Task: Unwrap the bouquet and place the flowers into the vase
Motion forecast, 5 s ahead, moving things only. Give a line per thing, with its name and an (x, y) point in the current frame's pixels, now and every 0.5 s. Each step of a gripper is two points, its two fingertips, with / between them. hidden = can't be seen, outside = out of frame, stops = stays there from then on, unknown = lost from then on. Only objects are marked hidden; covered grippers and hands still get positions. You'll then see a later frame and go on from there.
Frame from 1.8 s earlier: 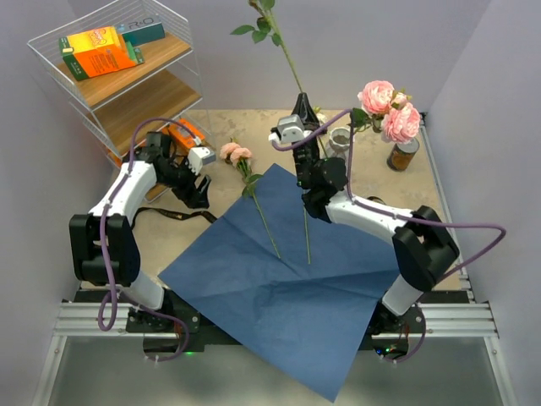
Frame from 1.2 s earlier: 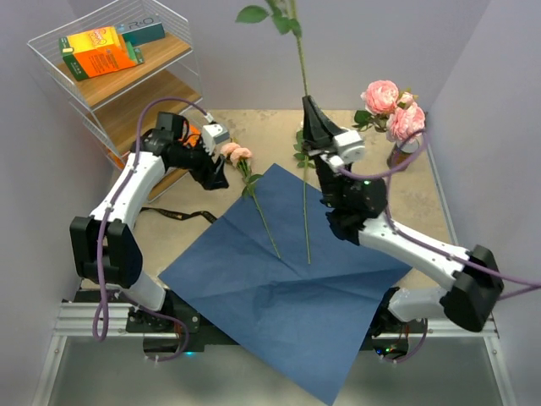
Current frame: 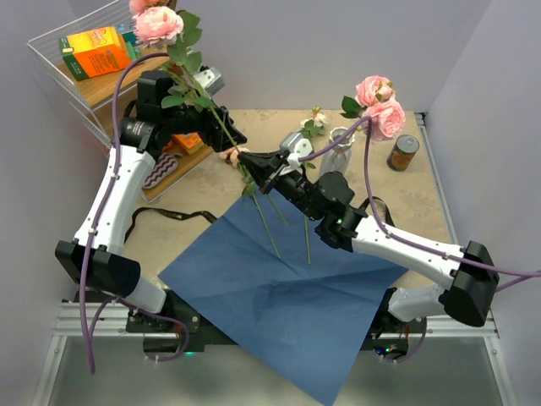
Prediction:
pink rose stem: (198, 87) (224, 78) (227, 78) (228, 81) (260, 59) (278, 50) (301, 46) (323, 52) (344, 65) (366, 82) (340, 83)
pink rose stem: (369, 118) (364, 116) (364, 114) (372, 127) (376, 125) (375, 122) (382, 118) (387, 116) (392, 114) (396, 113) (388, 115)
robot's left gripper: (234, 122)/(247, 138) (237, 126)/(250, 143) (237, 127)/(250, 145) (234, 129)/(248, 147) (218, 128)/(238, 140) (195, 126)/(216, 134) (200, 133)/(220, 142) stops
robot's right gripper: (241, 152)/(241, 152) (231, 152)/(231, 152) (228, 149)/(228, 148) (229, 150)/(229, 150) (258, 125)/(258, 124) (290, 95)/(291, 94) (318, 87)/(319, 87) (331, 80)/(331, 80) (327, 91)/(331, 91) (312, 101)/(329, 98) (276, 130)/(298, 120)

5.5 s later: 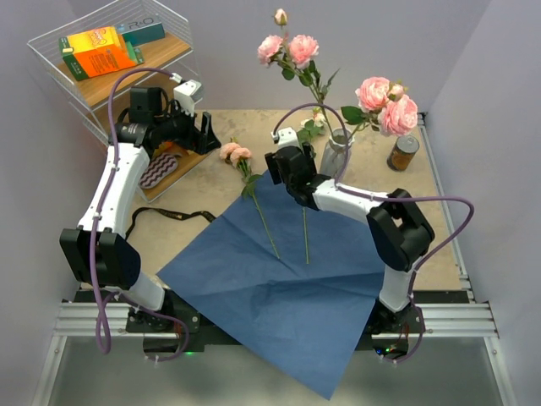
pink rose stem: (375, 118) (376, 119) (381, 120) (386, 119) stops
cream rose stem: (306, 167) (305, 167) (303, 167) (284, 176) (277, 182) (273, 187) (270, 191) (269, 188) (267, 181) (279, 148) (316, 64)
robot's left gripper: (201, 133)/(220, 144) (200, 135)/(220, 145) (200, 141)/(219, 151) (200, 140)/(219, 151) (200, 140)/(219, 151) (199, 139)/(218, 150) (198, 139)/(218, 150) (197, 137)/(217, 149) (197, 139)/(216, 152) (193, 136)/(214, 148) (181, 130)/(202, 138)
robot's right gripper: (281, 168)/(304, 160) (288, 185)/(308, 181) (290, 184)/(302, 184) (288, 192)/(289, 192) (276, 199)/(276, 199) (278, 211)/(279, 211) (268, 211)/(276, 209) (268, 207)/(273, 205) (270, 206)/(270, 206) (269, 175)/(270, 175) (293, 108)/(293, 107)

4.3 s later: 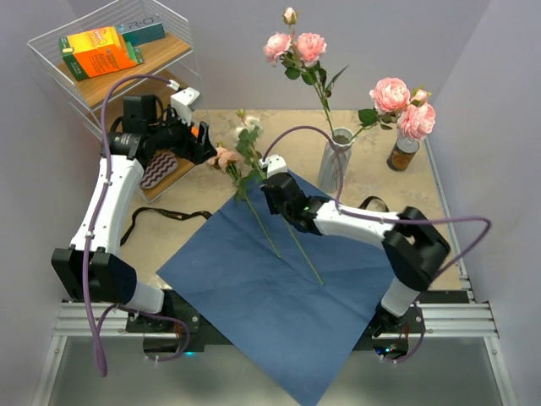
cream rose stem: (266, 176) (303, 93) (335, 25) (343, 24) (352, 24) (353, 24) (348, 50) (345, 73) stops
robot's left gripper: (197, 139)/(216, 151) (177, 128)/(199, 136) (186, 132)/(205, 143) (189, 136)/(206, 151) (190, 141)/(206, 157) (191, 146)/(206, 161) (191, 146)/(206, 162) (190, 146)/(206, 161) (189, 141)/(205, 156) (188, 142)/(204, 157) (186, 144)/(203, 159)
robot's right gripper: (272, 196)/(272, 196) (280, 142)/(281, 141) (335, 58)/(336, 58) (345, 52)/(346, 52) (348, 47)/(348, 47) (353, 38)/(354, 38) (339, 56)/(344, 57) (324, 64)/(363, 73) (289, 127)/(326, 129) (237, 192)/(266, 179) (239, 195)/(263, 184)

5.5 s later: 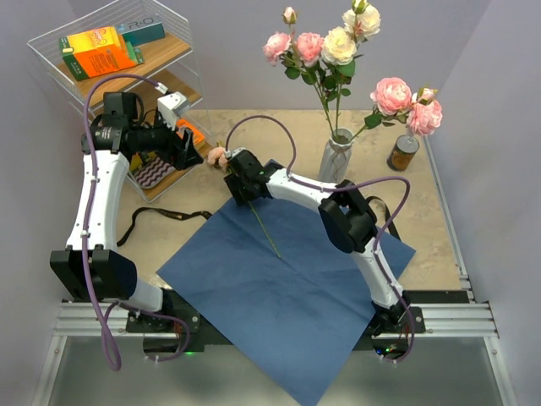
cream rose stem: (343, 75) (343, 75) (343, 75) (343, 75) (343, 75) (343, 75) (343, 74) (342, 72) (341, 70) (338, 68) (329, 64)
peach rose stem: (243, 189) (244, 188) (246, 189) (267, 143) (315, 97) (339, 74) (361, 68) (367, 66) (363, 84) (355, 108) (334, 115)
robot's right gripper: (242, 199)/(260, 189) (246, 196)/(251, 193) (249, 194)/(251, 193) (269, 151)/(271, 150) (309, 120)/(313, 118) (342, 83)/(345, 83) (361, 69)/(365, 69) (359, 65)/(362, 65) (354, 72)/(360, 73) (340, 89)/(380, 95) (297, 90)/(336, 80)

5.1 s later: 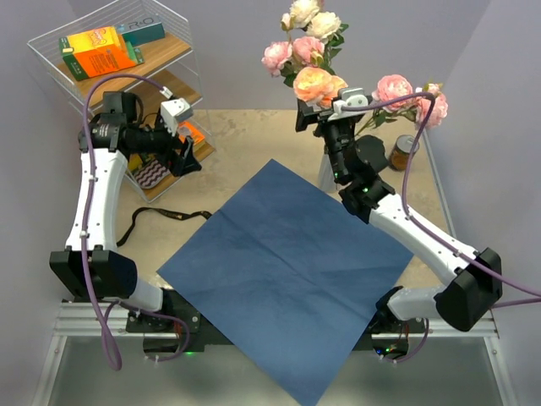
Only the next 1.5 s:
robot's left gripper: (184, 146)/(201, 166) (183, 143)/(200, 163) (183, 144)/(201, 163) (187, 170)/(205, 186)
robot's right gripper: (300, 95)/(338, 87) (304, 121)/(341, 121) (335, 156)/(371, 164) (310, 201)/(341, 195)

